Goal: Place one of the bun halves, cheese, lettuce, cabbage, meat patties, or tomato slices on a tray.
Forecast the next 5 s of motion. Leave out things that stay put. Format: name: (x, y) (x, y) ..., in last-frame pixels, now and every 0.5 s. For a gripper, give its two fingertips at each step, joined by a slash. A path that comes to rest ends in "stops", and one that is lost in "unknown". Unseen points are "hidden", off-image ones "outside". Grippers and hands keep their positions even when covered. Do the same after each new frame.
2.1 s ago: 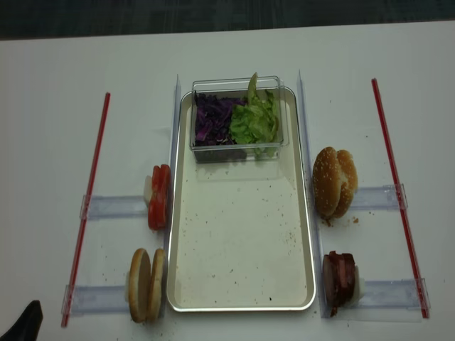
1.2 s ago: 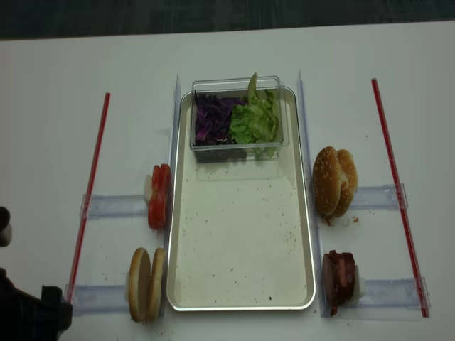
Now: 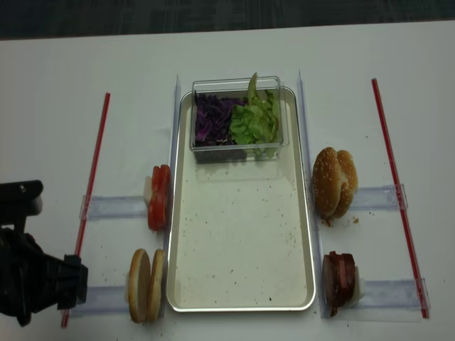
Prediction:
plain bun half: (156, 285) (156, 285) (156, 285) (156, 285) (156, 285) (156, 285) (156, 285) (157, 285) (158, 286) (158, 283) (159, 270)
black robot gripper: (81, 290)/(34, 301) (81, 261)/(33, 270) (115, 264)/(68, 272) (155, 271)/(113, 276) (179, 292)/(140, 290) (184, 297)/(148, 292) (183, 297)/(149, 290) (176, 295)/(150, 289) (163, 289)/(153, 286) (162, 286)/(152, 283) (164, 271)/(154, 269)

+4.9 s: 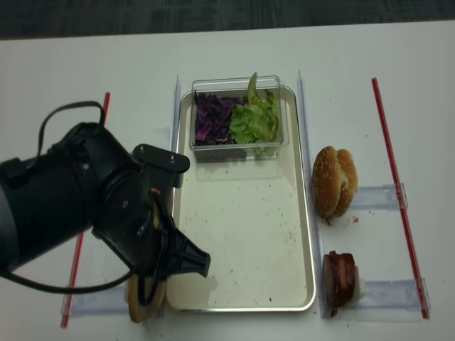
plain bun half: (159, 274) (157, 257) (158, 226) (165, 205) (202, 199) (235, 192) (238, 195) (237, 208) (236, 222) (236, 234) (236, 241)
black robot gripper: (164, 276)/(154, 273) (163, 257)/(152, 255) (163, 226)/(153, 223) (170, 204)/(160, 202) (205, 196)/(195, 195) (236, 187)/(226, 190) (238, 189)/(228, 191) (238, 200)/(227, 203) (238, 212)/(227, 214) (240, 221)/(216, 222) (243, 224)/(205, 225)

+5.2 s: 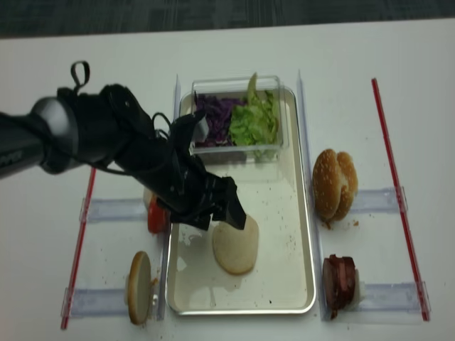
black robot gripper: (243, 224)/(205, 225) (241, 192)/(205, 196) (215, 191)/(178, 194) (178, 207)/(138, 202) (123, 189)/(78, 189) (85, 187)/(35, 193) (58, 183)/(6, 193) (38, 213)/(0, 228) (36, 263)/(4, 278) (36, 308)/(9, 322) (27, 311)/(17, 316)

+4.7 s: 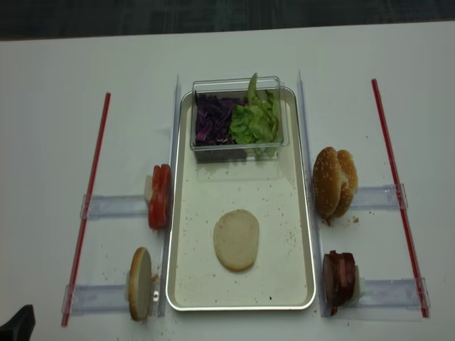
black robot gripper: (31, 308)/(14, 320) (24, 313)/(19, 313) (23, 313)/(19, 313) (29, 316)/(25, 316) (32, 314)/(28, 313) (35, 310)/(30, 308) stops

